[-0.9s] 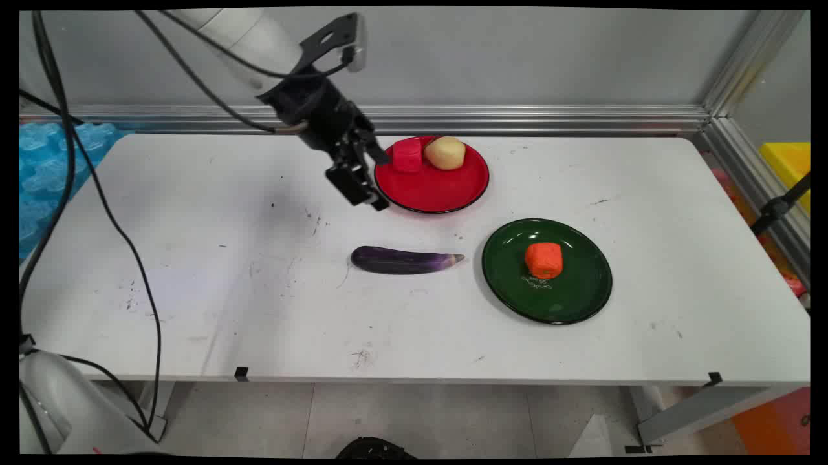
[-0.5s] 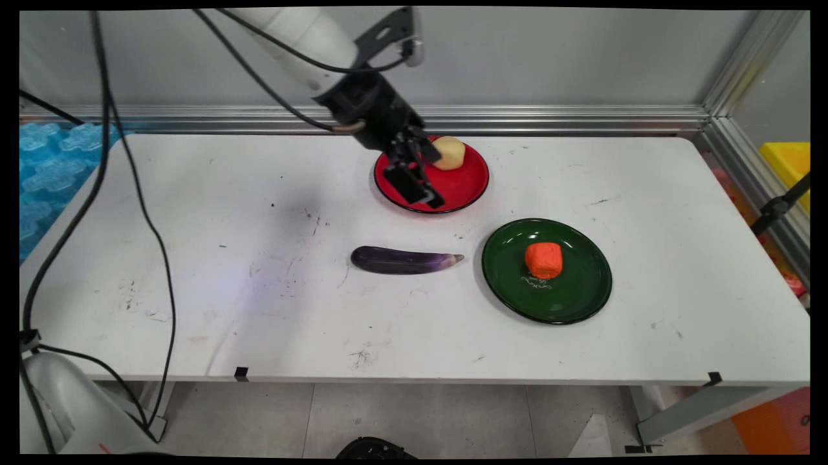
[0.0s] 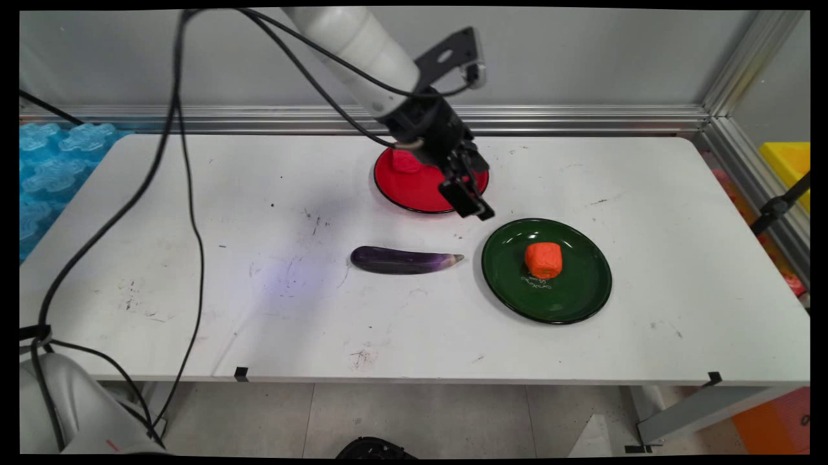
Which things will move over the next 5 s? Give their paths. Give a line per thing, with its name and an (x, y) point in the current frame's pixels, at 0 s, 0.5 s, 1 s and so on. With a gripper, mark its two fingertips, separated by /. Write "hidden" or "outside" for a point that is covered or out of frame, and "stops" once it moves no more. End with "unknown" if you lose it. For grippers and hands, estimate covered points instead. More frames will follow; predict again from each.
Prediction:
orange cube: (545, 260) (545, 260) (545, 260) (545, 260) (545, 259) (545, 254) (536, 236) (504, 223) (446, 230) (435, 253) (424, 275)
gripper: (489, 214)/(485, 168) (514, 239)/(511, 193) (525, 253)/(522, 211) (535, 266)/(533, 227) (544, 277)/(543, 242) (549, 267)/(545, 242) (539, 251)/(536, 225) (507, 239)/(504, 212) (448, 247)/(449, 218) (437, 269)/(438, 240) (425, 292)/(428, 263)

